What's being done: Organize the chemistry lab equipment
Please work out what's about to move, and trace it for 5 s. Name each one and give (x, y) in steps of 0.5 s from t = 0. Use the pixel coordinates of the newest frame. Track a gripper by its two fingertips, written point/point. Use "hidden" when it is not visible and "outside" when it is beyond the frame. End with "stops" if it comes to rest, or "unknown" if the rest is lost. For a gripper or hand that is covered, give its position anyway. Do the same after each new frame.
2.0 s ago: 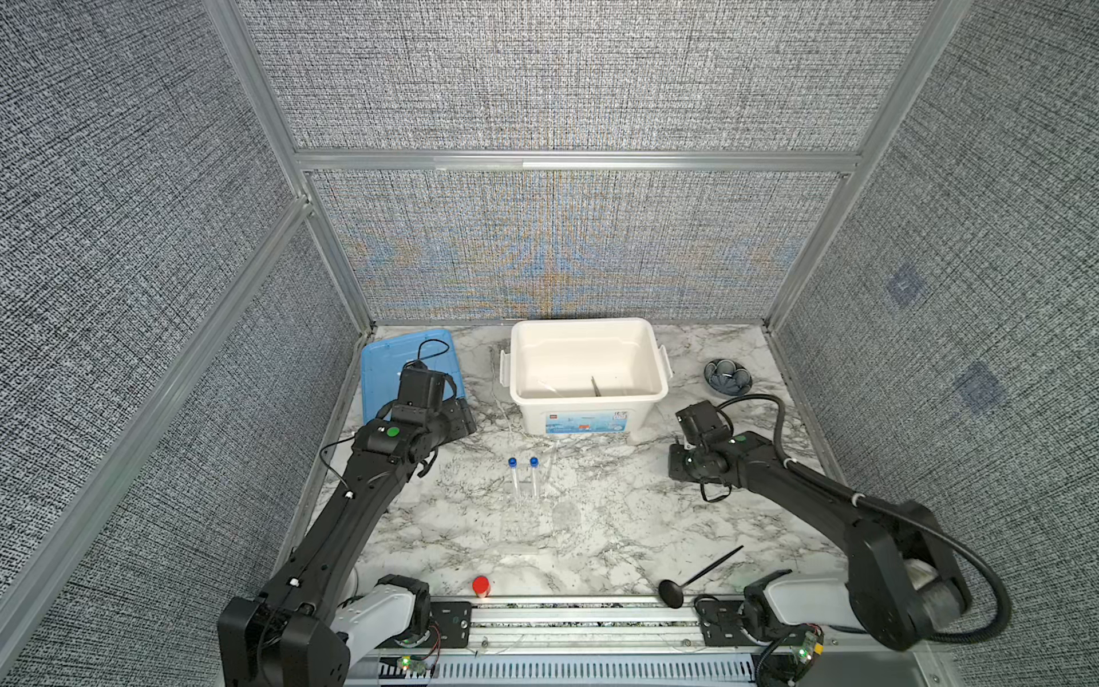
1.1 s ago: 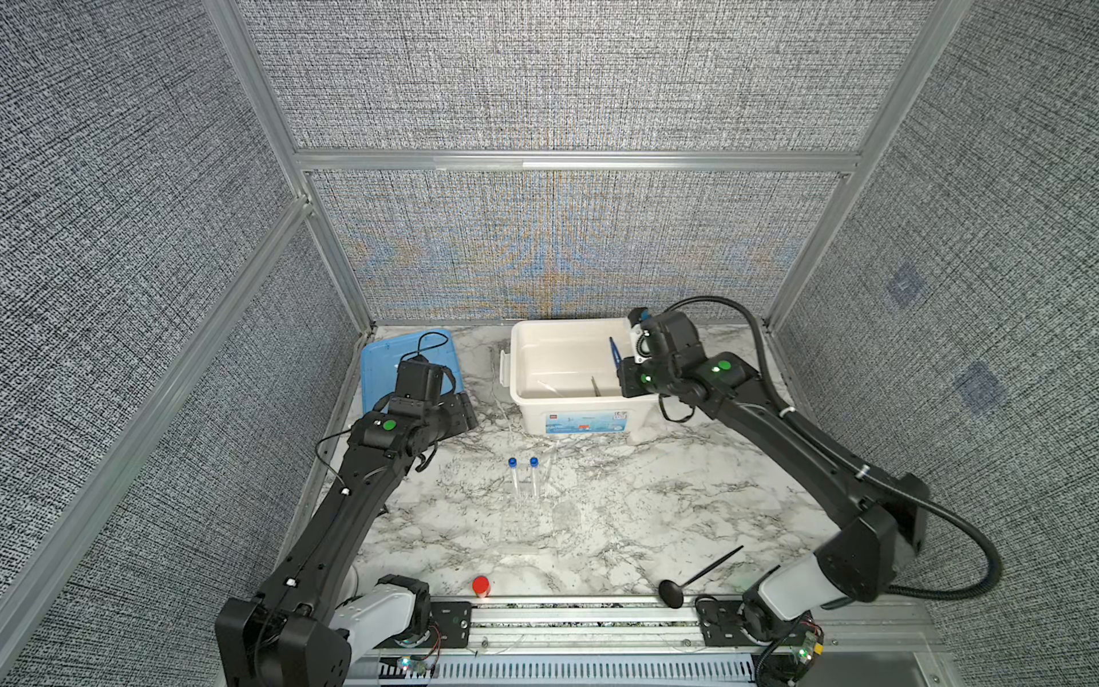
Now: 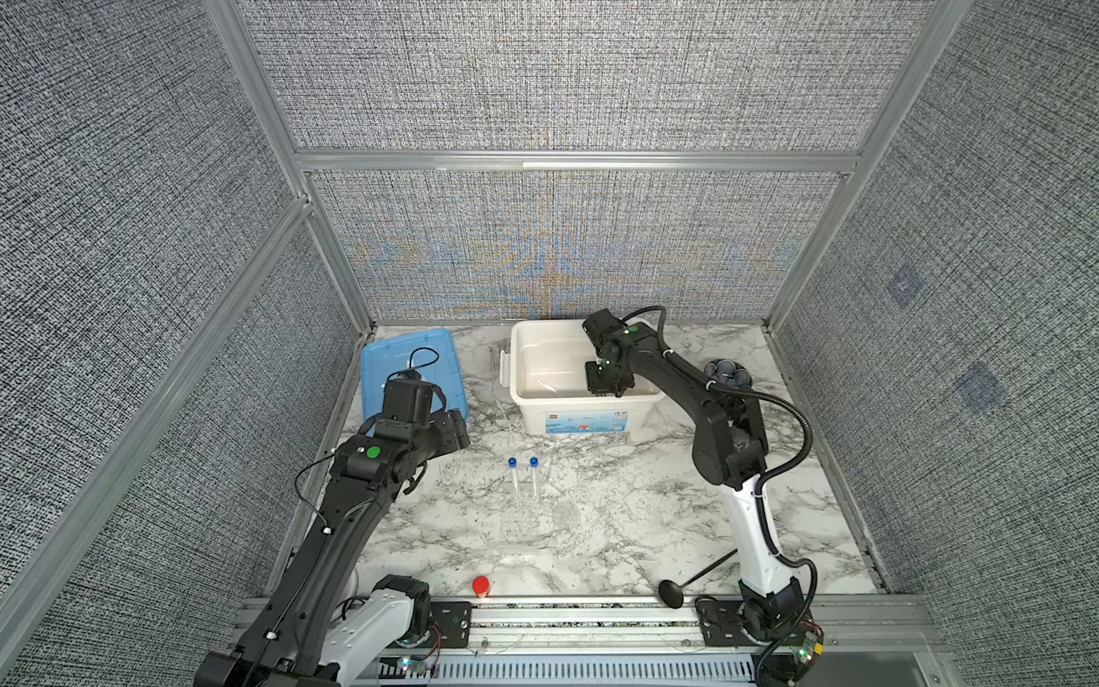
robot's left gripper: (426, 436)/(463, 424) (418, 439)/(456, 429) (419, 441)/(458, 435) (443, 436)/(477, 426) (424, 434)/(461, 423) (437, 434)/(474, 429) (500, 445)/(532, 463) (558, 490)/(581, 520) (567, 497)/(587, 519) (566, 491)/(584, 509) (564, 500)/(575, 510)
robot's right gripper: (599, 388)/(605, 388) (597, 387)/(612, 386) (600, 356)/(619, 354) (627, 417)/(646, 407) (582, 486)/(600, 471) (601, 480)/(623, 468) (682, 450)/(710, 455) (695, 453)/(721, 462) (697, 467)/(723, 477) stops

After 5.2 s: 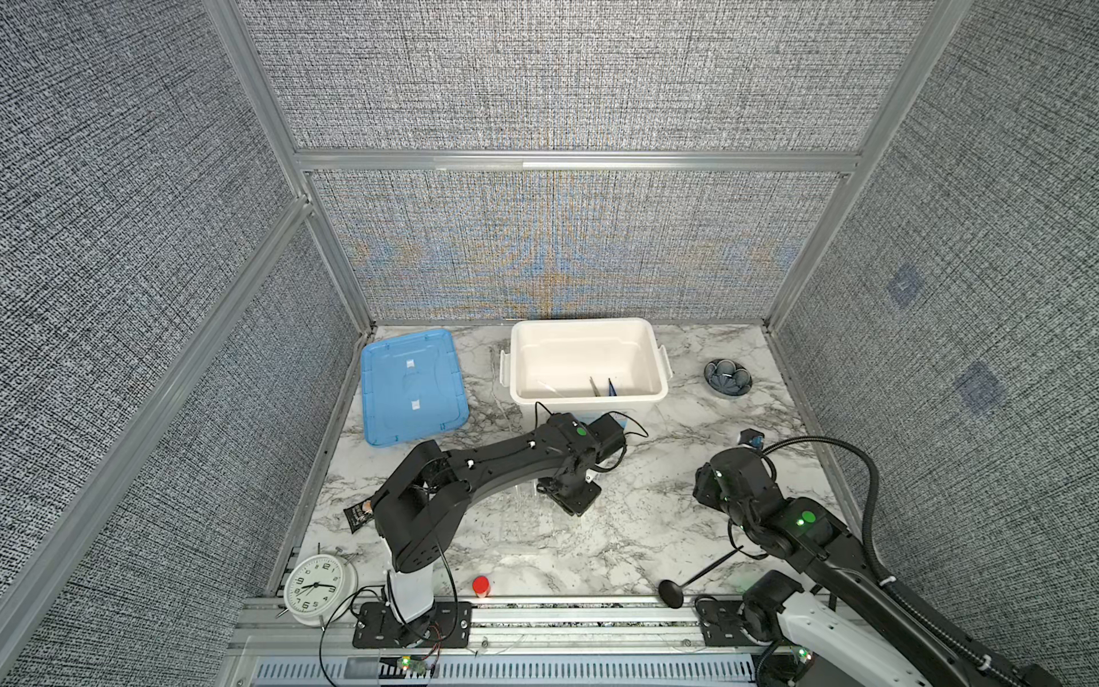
robot's left gripper: (564, 501)/(574, 510) (570, 502)/(574, 506) (582, 442)/(586, 445) (551, 363)/(555, 365) (550, 357)/(554, 359) (550, 380)/(554, 382) (545, 387)/(550, 389) (544, 379)/(554, 383) (533, 338)/(546, 342) (430, 363)/(455, 363) (398, 411)/(420, 404)
robot's right gripper: (698, 472)/(724, 482) (699, 476)/(724, 487) (703, 481)/(727, 492) (706, 475)/(731, 486) (694, 466)/(720, 475) (691, 459)/(717, 467) (692, 455)/(719, 463) (678, 455)/(703, 461) (600, 481)/(620, 472) (565, 502)/(577, 488) (556, 498)/(561, 489)

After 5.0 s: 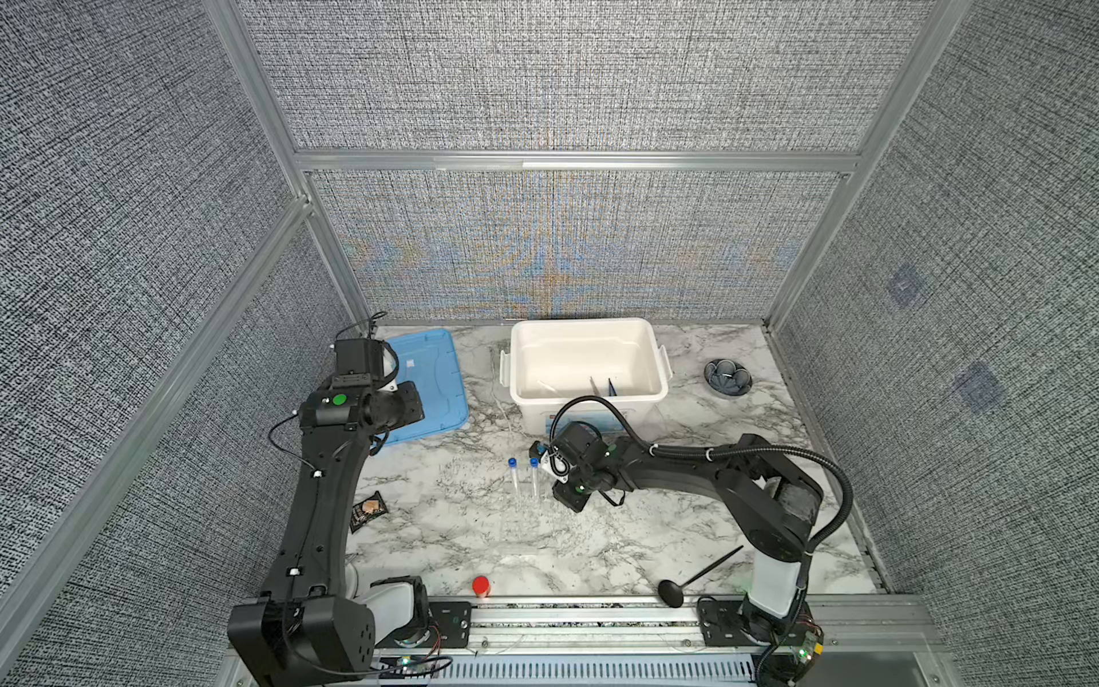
robot's left gripper: (398, 411)/(420, 404) (406, 414)/(427, 406) (407, 413)/(428, 405) (414, 413)/(435, 405) (418, 417)/(439, 408) (419, 420)/(440, 411) (421, 421)/(442, 412) stops
robot's right gripper: (556, 498)/(561, 489) (570, 502)/(572, 499) (605, 535)/(607, 531) (621, 542)/(634, 532) (599, 509)/(615, 506) (591, 513)/(604, 510) (593, 513)/(597, 512) (590, 521)/(599, 518) (593, 525)/(597, 524) (594, 510)/(597, 509) (607, 446)/(609, 446)

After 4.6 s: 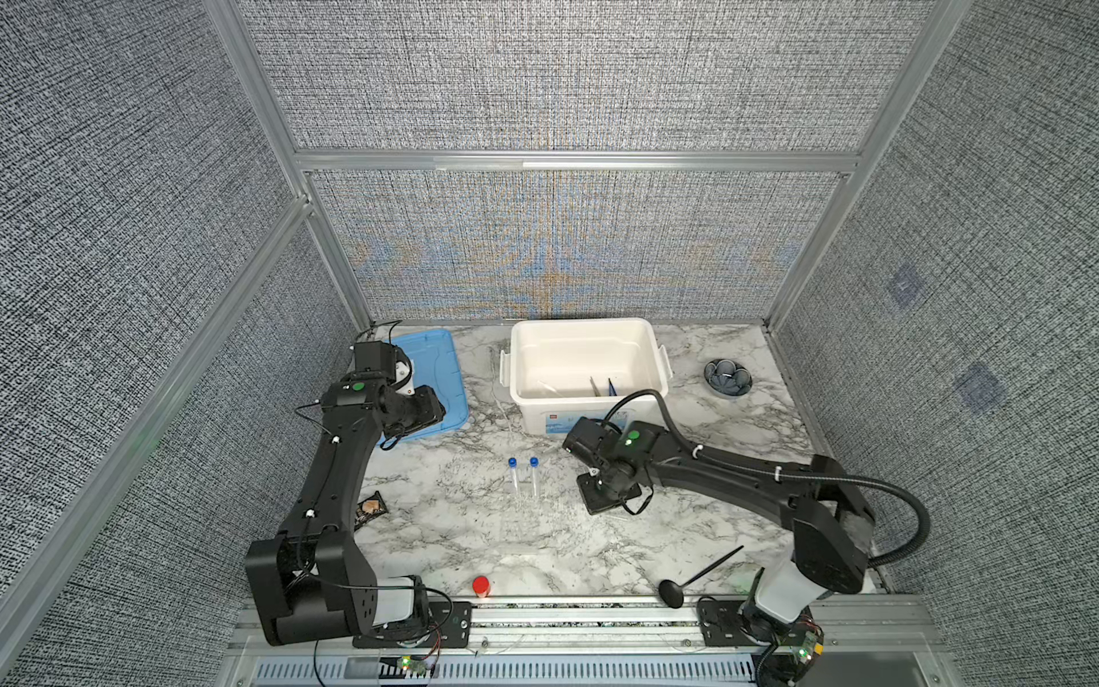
robot's left gripper: (422, 420)/(444, 411) (429, 425)/(450, 416) (438, 431)/(458, 420) (449, 430)/(468, 420) (449, 429)/(468, 419) (446, 431)/(466, 421) (440, 431)/(461, 421) (416, 421)/(440, 409) (379, 440)/(398, 422) (362, 453)/(373, 437) (367, 457)/(372, 450)
robot's right gripper: (596, 501)/(599, 501) (608, 427)/(610, 427) (583, 366)/(585, 365) (568, 371)/(569, 370) (570, 385)/(571, 384) (573, 394)/(575, 394) (572, 383)/(580, 381) (597, 357)/(610, 354) (643, 391)/(663, 386) (648, 406)/(667, 401) (647, 408)/(667, 404)

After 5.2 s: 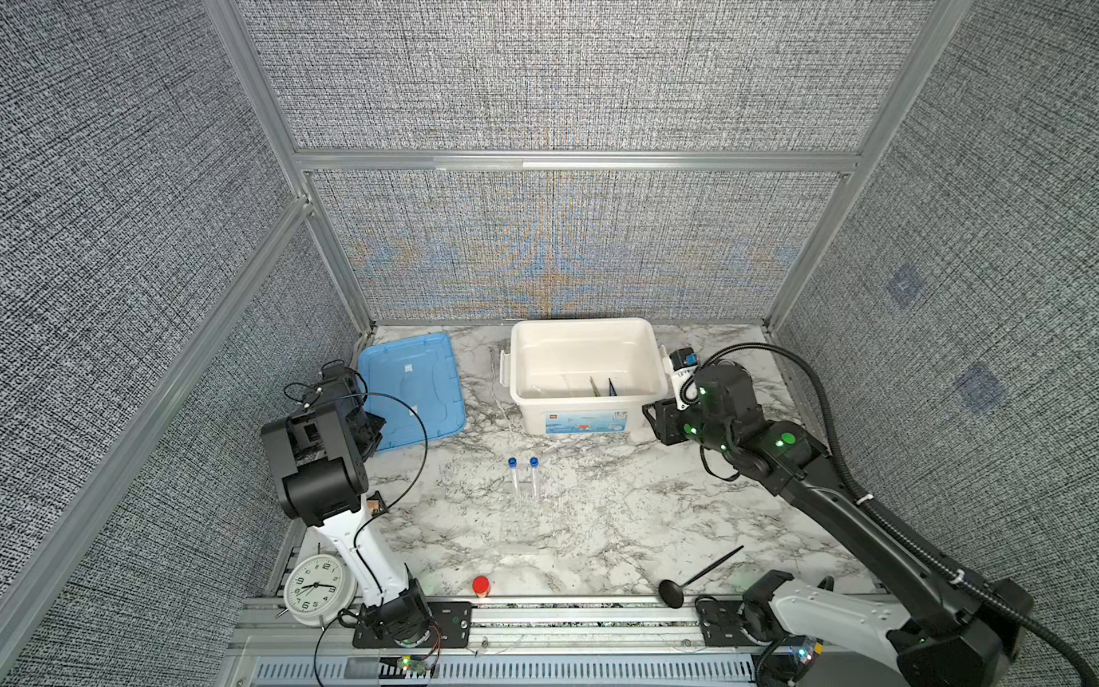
blue plastic lid: (412, 390) (417, 395) (433, 372) (449, 351) (464, 333) (472, 331) (478, 328) (487, 309) (516, 278) (558, 273) (588, 290)
robot's left gripper: (370, 456)/(371, 453) (371, 454)/(372, 453) (401, 441)/(402, 440) (425, 424)/(425, 423) (441, 416)/(442, 414) (454, 415)/(454, 414) (454, 413)/(454, 412) (452, 415)/(456, 392) (432, 402)/(451, 364) (463, 353)/(480, 322) (472, 356)/(488, 323)
robot's right gripper: (644, 408)/(663, 404) (590, 398)/(607, 389) (543, 383)/(559, 372) (533, 384)/(553, 376) (510, 363)/(533, 363) (499, 354)/(516, 357) (505, 356)/(512, 358) (522, 352)/(528, 353) (572, 324)/(578, 323) (644, 316)/(652, 312) (662, 322)/(666, 316)

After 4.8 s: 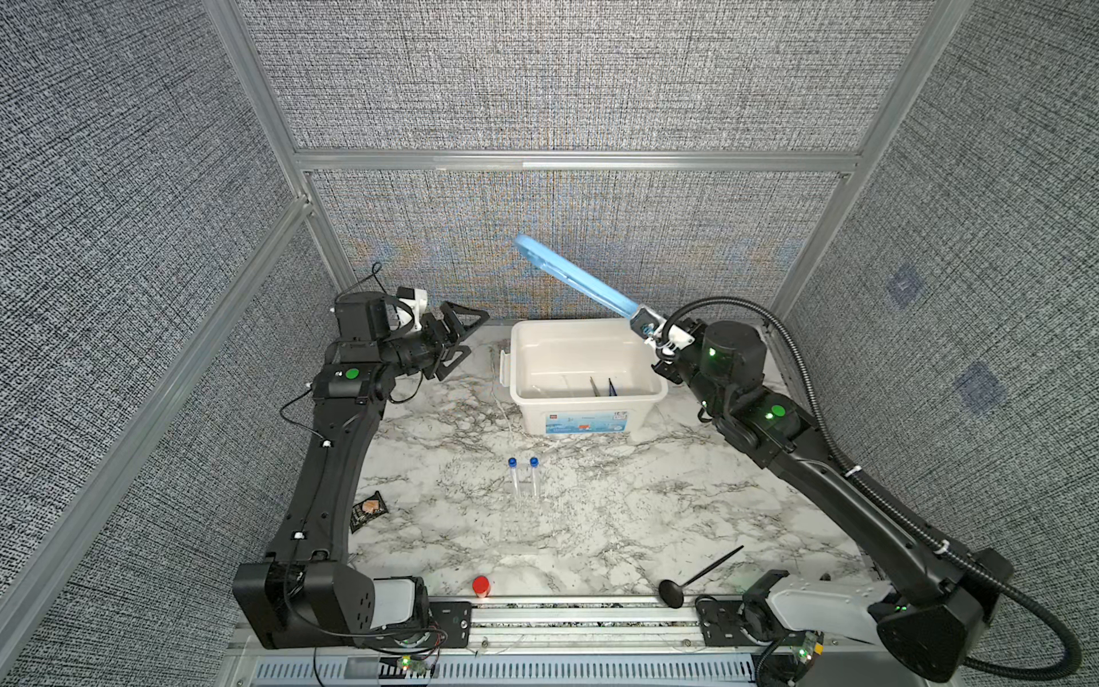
blue plastic lid: (580, 280) (592, 305) (581, 339) (575, 347) (574, 348) (574, 349) (576, 349) stops
robot's left gripper: (469, 348)/(486, 316) (474, 361)/(489, 328) (475, 374)/(492, 342) (473, 382)/(493, 352) (464, 366)/(494, 342) (481, 358)/(513, 343) (496, 376)/(515, 366) (494, 381)/(517, 370) (480, 355)/(507, 345) (501, 351)/(518, 348) (502, 370)/(519, 368)
robot's right gripper: (660, 322)/(666, 316) (650, 334)/(653, 327) (625, 376)/(628, 364) (637, 397)/(642, 377) (657, 400)/(677, 371) (657, 356)/(686, 355) (651, 367)/(672, 372) (634, 367)/(656, 376) (627, 374)/(650, 384) (627, 373)/(647, 385) (639, 371)/(660, 380)

